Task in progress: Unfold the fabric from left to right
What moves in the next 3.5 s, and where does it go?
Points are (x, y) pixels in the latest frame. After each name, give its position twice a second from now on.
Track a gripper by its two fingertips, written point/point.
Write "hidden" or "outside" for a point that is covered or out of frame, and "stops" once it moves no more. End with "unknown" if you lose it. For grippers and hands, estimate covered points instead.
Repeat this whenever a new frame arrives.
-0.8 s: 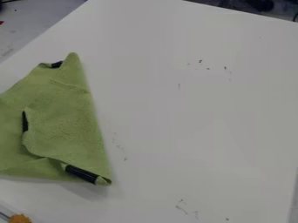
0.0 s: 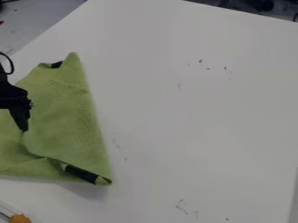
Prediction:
green cloth with black tape: (52, 126) (52, 126) (54, 125) (56, 125) (57, 125) (61, 124) (65, 122) (68, 122)
black robot gripper: (25, 131)/(0, 131) (38, 140)/(4, 139) (41, 137)/(15, 136) (40, 132)/(27, 130) (50, 130)/(42, 127) (79, 127)/(72, 124) (109, 123)/(103, 120) (133, 121)/(127, 117)

